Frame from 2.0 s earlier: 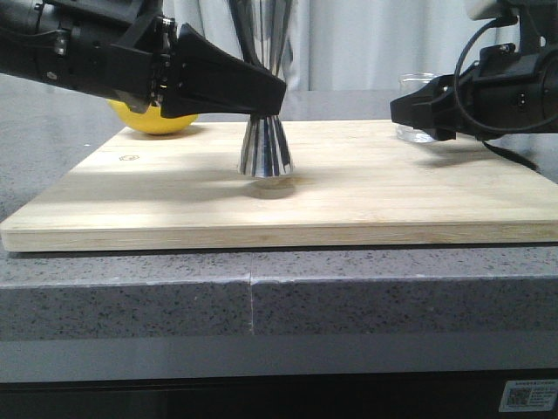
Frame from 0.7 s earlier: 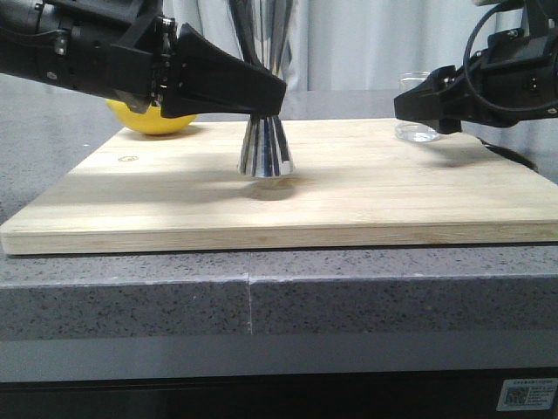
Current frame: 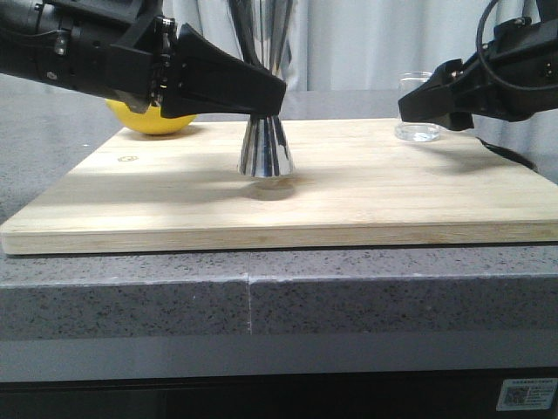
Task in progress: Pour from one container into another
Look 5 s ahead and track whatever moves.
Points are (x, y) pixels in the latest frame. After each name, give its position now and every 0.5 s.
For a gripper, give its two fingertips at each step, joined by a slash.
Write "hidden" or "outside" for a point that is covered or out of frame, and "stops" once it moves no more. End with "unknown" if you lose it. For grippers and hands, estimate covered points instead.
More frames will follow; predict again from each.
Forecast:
steel double-cone jigger: (263, 85) (263, 85) (263, 85) (261, 86) (243, 79) (206, 62) (197, 65) (196, 65) (197, 70) (197, 75) (200, 84)
robot's left gripper: (278, 95)/(281, 97) (278, 95)/(281, 97) (278, 95)/(281, 97) (276, 97)/(279, 98) (252, 90)/(255, 91) (218, 72)/(222, 73) (207, 76)/(212, 78) (206, 76)/(211, 78) (208, 82)/(213, 83) (209, 85)/(213, 87) (213, 104)/(217, 106)
robot's right gripper: (408, 106)/(443, 94) (428, 104)/(465, 90) (470, 10)/outside outside outside stops

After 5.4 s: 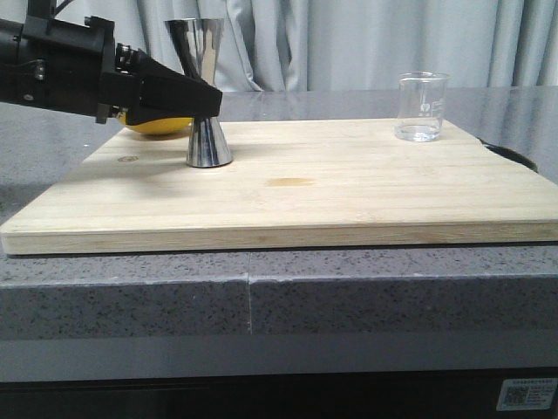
robot's left gripper: (216, 104)/(220, 105) (217, 105)/(221, 107) (217, 106)/(221, 107) (217, 105)/(222, 107) (215, 107)/(224, 111) (211, 111)/(220, 117) (152, 73)/(158, 79) outside outside stops

